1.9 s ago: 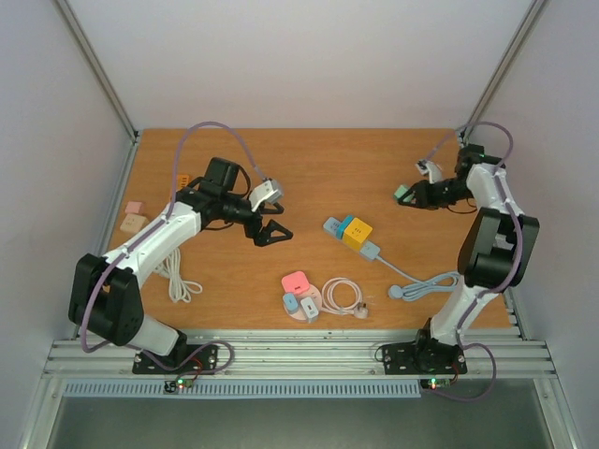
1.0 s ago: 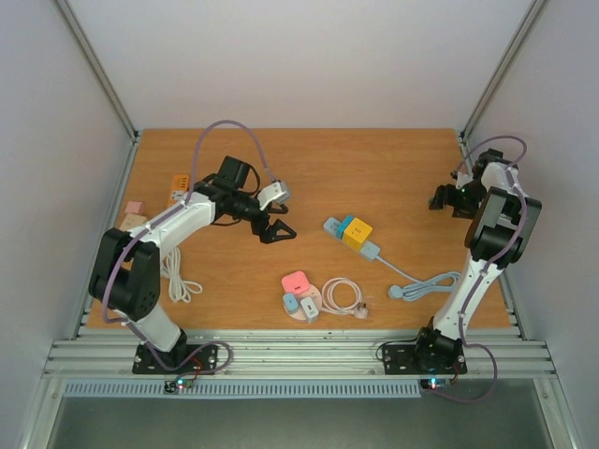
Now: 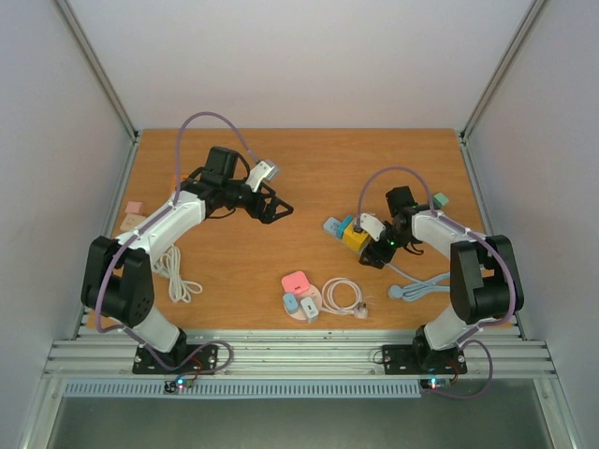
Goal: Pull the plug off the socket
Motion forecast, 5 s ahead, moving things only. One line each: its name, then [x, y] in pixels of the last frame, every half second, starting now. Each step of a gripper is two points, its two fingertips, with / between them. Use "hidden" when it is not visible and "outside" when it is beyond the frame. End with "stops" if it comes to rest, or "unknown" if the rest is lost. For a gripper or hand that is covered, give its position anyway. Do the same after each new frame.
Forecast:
blue plug adapter: [345, 226] [345, 226] [341, 211] [325, 207] [321, 203] [320, 203] [318, 204] [302, 204] [293, 212] stops
yellow cube adapter: [357, 234] [357, 235] [352, 219] [337, 216] [333, 212] [332, 211] [330, 211] [314, 211] [308, 218] hidden hidden
light blue power strip: [352, 239] [351, 239] [347, 222] [331, 218] [327, 213] [325, 212] [322, 211] [306, 211] [298, 218] stops
robot's left gripper: [277, 192]/[293, 210] [277, 191]/[294, 207] [287, 195]/[300, 200] [296, 193]/[304, 193] [298, 198]/[304, 196] [305, 201]/[308, 199] [307, 200]/[308, 199] [285, 194]/[288, 193] [279, 206]/[283, 206] stops
robot's right gripper: [364, 264]/[367, 241] [365, 256]/[367, 243] [362, 243]/[364, 229] [345, 237]/[347, 221] [342, 231]/[345, 215] [339, 231]/[342, 215] [338, 233]/[342, 212] [334, 234]/[340, 198] [315, 237]/[317, 200] [296, 232]/[299, 196] [292, 230]/[296, 193]

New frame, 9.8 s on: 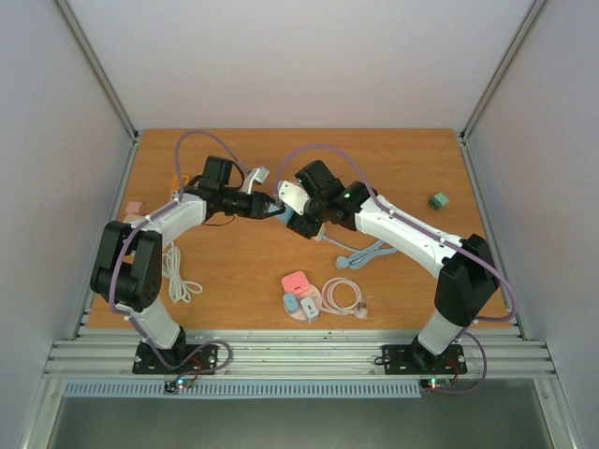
blue plug adapter: [291, 214] [291, 214] [298, 210] [327, 195] hidden hidden hidden hidden [416, 195] hidden hidden
robot's right gripper: [294, 226]/[296, 201] [295, 226]/[297, 201] [295, 225]/[297, 200] [305, 218]/[309, 192] [357, 188]/[370, 167] [403, 193]/[420, 179] [412, 198]/[429, 187] [412, 192]/[430, 183] [406, 195]/[432, 182] [384, 185]/[408, 166] [328, 218]/[335, 183]

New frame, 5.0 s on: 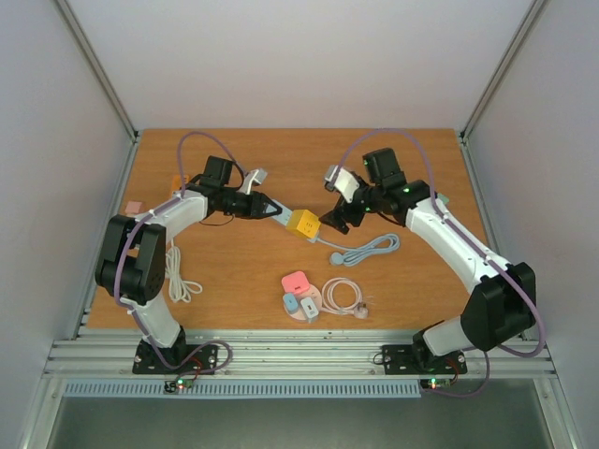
robot's right gripper: [326, 221]/[331, 186] [311, 240]/[311, 205] [309, 241]/[310, 208] [306, 238]/[307, 210] stops

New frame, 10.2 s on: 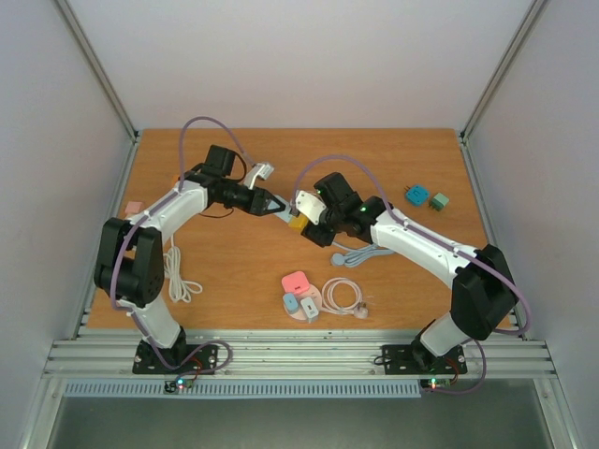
yellow cube adapter: [304, 222] [303, 222] [303, 222] [305, 223] [310, 219] [324, 210] [380, 201] [424, 208] [431, 213] [431, 219] [431, 223]
robot's right gripper: [307, 233]/[310, 211] [306, 233]/[309, 211] [305, 234]/[309, 211] [307, 235]/[310, 213] [310, 231]/[314, 208] [320, 226]/[327, 205] [371, 204]/[384, 191] [416, 212]/[431, 210] [424, 214]/[439, 214] [426, 215]/[451, 212] [426, 208]/[454, 199]

